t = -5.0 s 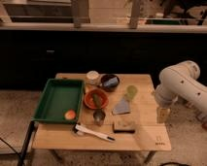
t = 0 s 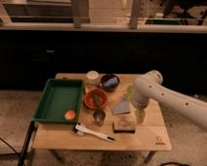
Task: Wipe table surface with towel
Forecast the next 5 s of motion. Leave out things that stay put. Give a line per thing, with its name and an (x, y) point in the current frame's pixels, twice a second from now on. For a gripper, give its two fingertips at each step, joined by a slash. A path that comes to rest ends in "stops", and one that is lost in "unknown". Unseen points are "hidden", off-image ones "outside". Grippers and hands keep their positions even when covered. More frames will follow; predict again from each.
robot's right gripper: (139, 123)/(130, 104) (138, 124)/(129, 105) (136, 125)/(127, 106) (135, 127)/(126, 108) (133, 126)/(124, 107) (131, 118)/(121, 101) (128, 115)/(118, 98) (127, 116)/(117, 100) (128, 117)/(119, 104) (125, 113)/(122, 108) (125, 111)/(125, 110)

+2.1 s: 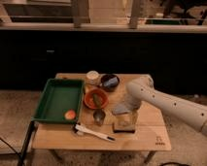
robot's right gripper: (133, 124)/(123, 106) (130, 117)/(120, 100) (128, 115)/(118, 99) (127, 116)/(117, 101) (128, 116)/(120, 105) (125, 112)/(123, 109) (126, 111)/(125, 110) (126, 110)/(126, 109) (126, 110)/(125, 109) (125, 112)/(124, 111) (127, 110)/(127, 109)

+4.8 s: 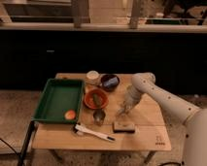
grey towel: (123, 109) (121, 107) (120, 111) (124, 113) (124, 109) (119, 109) (120, 112) (125, 112) (122, 106) (118, 108) (122, 112)
robot's right gripper: (126, 111)/(125, 110) (126, 107)/(125, 107) (122, 112)/(121, 111) (127, 115)/(126, 114) (129, 110)/(128, 109) (122, 109)/(121, 108) (122, 114)/(121, 113) (130, 113)/(129, 112) (127, 106)/(127, 105) (120, 108)/(120, 107) (124, 114)/(123, 113)

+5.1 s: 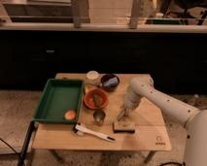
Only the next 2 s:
grey towel: (123, 113) (124, 110) (120, 109) (118, 112) (123, 113)
robot's right gripper: (126, 114)/(125, 114) (130, 112)/(129, 111) (124, 109)/(123, 108) (120, 111)/(119, 110) (127, 115)/(126, 115)

